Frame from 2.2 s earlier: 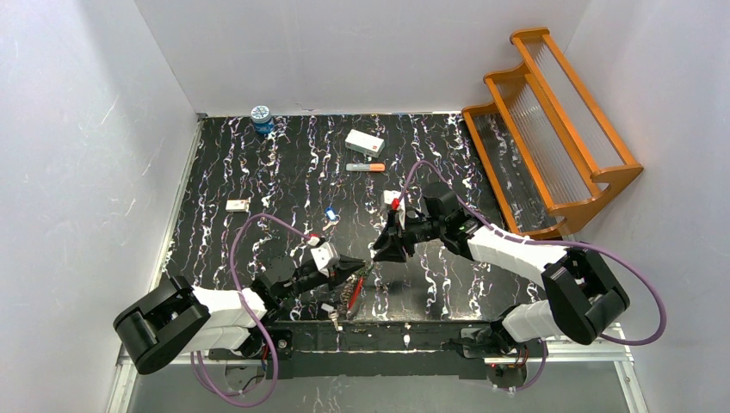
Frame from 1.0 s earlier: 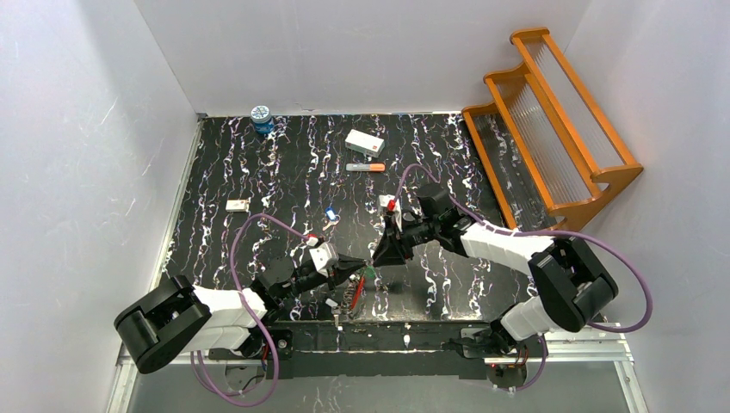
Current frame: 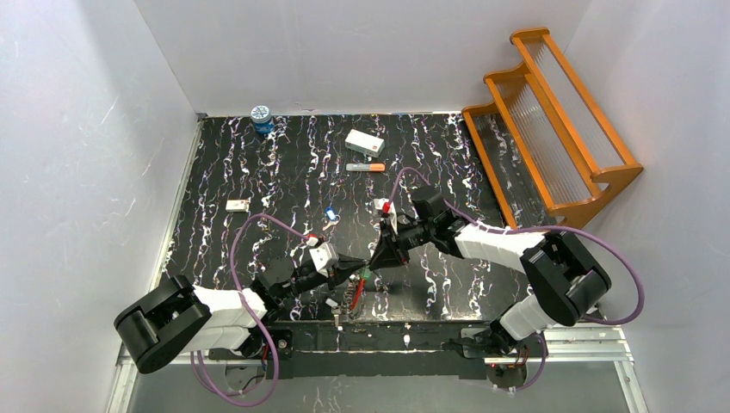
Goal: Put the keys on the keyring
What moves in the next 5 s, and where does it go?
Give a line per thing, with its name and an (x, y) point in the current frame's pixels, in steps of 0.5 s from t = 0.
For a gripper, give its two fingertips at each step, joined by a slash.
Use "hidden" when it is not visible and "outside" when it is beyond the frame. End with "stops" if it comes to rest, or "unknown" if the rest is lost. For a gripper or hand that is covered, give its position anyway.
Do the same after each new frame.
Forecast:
robot's right gripper: (369, 268)/(369, 265) (367, 267)/(367, 267) (366, 271)/(366, 263) (367, 267)/(367, 254) (366, 263)/(366, 263) (370, 263)/(370, 263) (373, 269)/(373, 269) (371, 270)/(371, 270) (371, 270)/(372, 267) (373, 263)/(376, 245) (370, 263)/(370, 259)

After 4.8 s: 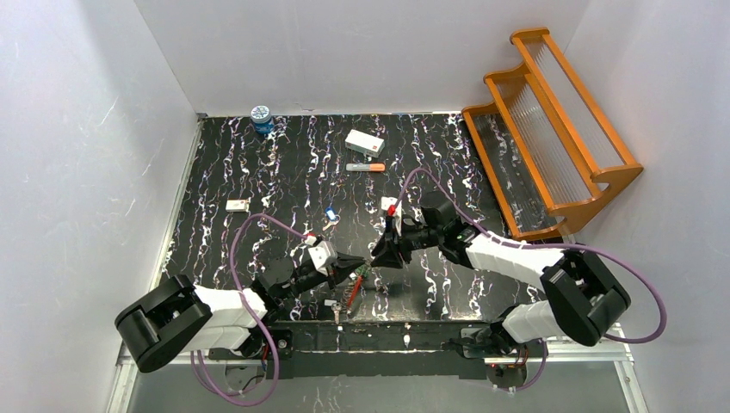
robot's right gripper: (370, 264)/(371, 254) (370, 263)/(370, 263) (369, 263)/(369, 263) (365, 262)/(365, 262) (363, 264)/(363, 264) (364, 267)/(364, 265) (365, 267)/(364, 256) (363, 262)/(363, 262) (373, 259)/(373, 259) (374, 271)/(374, 271) (372, 270)/(372, 270)

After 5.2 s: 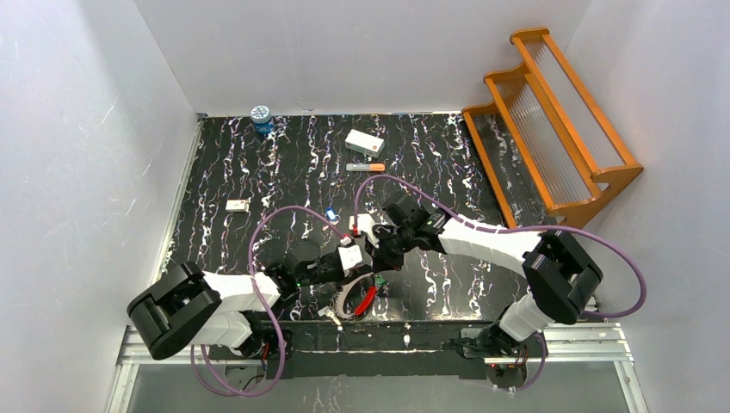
large keyring with red grip: (357, 296) (356, 296) (355, 295) (355, 292) (360, 284) (366, 277) (361, 278) (365, 278) (364, 275) (359, 268) (375, 243)
key with white label tag: (328, 315) (328, 315) (328, 315) (331, 313) (343, 303) (353, 294) (348, 299) (352, 293) (352, 295) (355, 291) (371, 266)
key with green tag: hidden hidden hidden (360, 265) (364, 269) (364, 266) (359, 270) (357, 271) (360, 264) (358, 256) (377, 232)
key with green tag: (380, 284) (375, 283) (371, 281) (369, 278) (369, 272) (368, 271) (362, 272) (361, 272) (363, 266) (361, 259) (383, 236)
robot's left gripper: (372, 270)/(372, 270) (373, 269)/(373, 270) (373, 269)/(373, 269) (366, 268)/(366, 268) (363, 256)/(363, 256) (363, 255)/(363, 255) (363, 255)/(363, 255) (363, 256)/(363, 256) (360, 250)/(360, 250) (354, 248)/(354, 248) (379, 217)/(379, 217)
robot's right gripper: (372, 271)/(372, 271) (372, 269)/(372, 269) (371, 268)/(371, 268) (380, 259)/(382, 243) (374, 264)/(372, 247) (368, 269)/(366, 256) (365, 263)/(365, 262) (359, 266)/(359, 266) (365, 264)/(368, 241) (368, 238)/(382, 215) (392, 213)/(416, 197)

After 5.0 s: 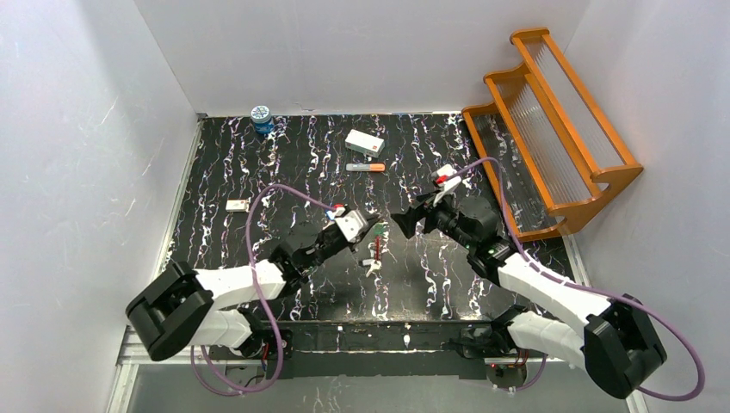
large keyring with red grip: (375, 243) (375, 250) (365, 258) (357, 275) stops
key with white label tag: (371, 266) (370, 257) (376, 262) (380, 265) (380, 265) (380, 266) (381, 268) (383, 273) (380, 283) stops
key with green tag: (378, 232) (378, 234) (349, 252) (333, 258) (338, 272) (340, 278) (341, 277) (346, 277) (343, 271) stops
key with green tag: (383, 236) (383, 238) (361, 248) (359, 249) stops
robot's left gripper: (379, 217)/(379, 217) (373, 226)/(373, 226) (348, 239)/(350, 240) (331, 234)/(355, 257) (324, 241)/(353, 249) (320, 253)/(342, 254) (321, 262)/(335, 261) (334, 259)/(338, 258) (341, 242)/(343, 242) (326, 235)/(342, 237) (321, 267)/(333, 264)
robot's right gripper: (392, 213)/(417, 197) (397, 213)/(423, 201) (395, 216)/(420, 205) (391, 222)/(416, 212) (380, 238)/(399, 231) (372, 242)/(383, 241) (370, 256)/(379, 256) (372, 268)/(376, 268) (367, 281)/(371, 281) (366, 268)/(376, 267) (375, 273)/(382, 272)

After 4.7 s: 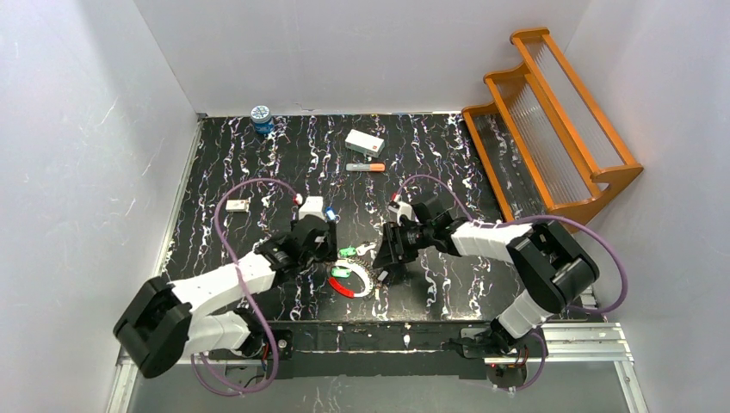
large keyring with red grip: (351, 278) (352, 276) (354, 263) (353, 255) (352, 256) stops
key with green tag: (341, 273) (342, 270) (345, 258) (345, 249) stops
key with green tag: (355, 251) (356, 248) (362, 237) (366, 230) stops
robot's left gripper: (316, 245)/(334, 245) (329, 263)/(334, 262) (341, 236)/(344, 236) (325, 240)/(332, 241) (320, 246)/(331, 247) (325, 245)/(335, 246) stops
robot's right gripper: (372, 266)/(383, 266) (376, 278)/(380, 277) (369, 294)/(373, 293) (373, 263)/(385, 257) (379, 263)/(388, 254) (381, 252)/(388, 250) (376, 266)/(379, 266) (371, 262)/(375, 262) (373, 256)/(380, 254) (375, 259)/(381, 257) (362, 270)/(367, 268)

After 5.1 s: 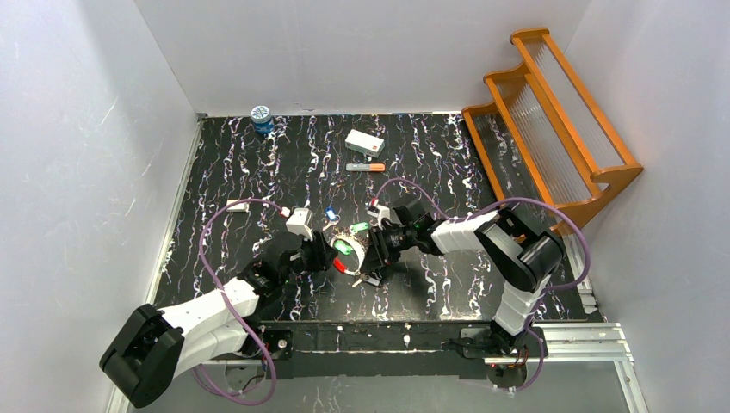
robot's right gripper: (360, 271)/(365, 269) (364, 266)/(372, 264) (359, 269)/(366, 266) (356, 271)/(363, 269) (361, 267)/(368, 264) (357, 264)/(364, 261) (364, 255)/(370, 253) (357, 267)/(358, 267) (358, 259)/(362, 257) (364, 254)/(370, 251) (357, 245)/(363, 242)

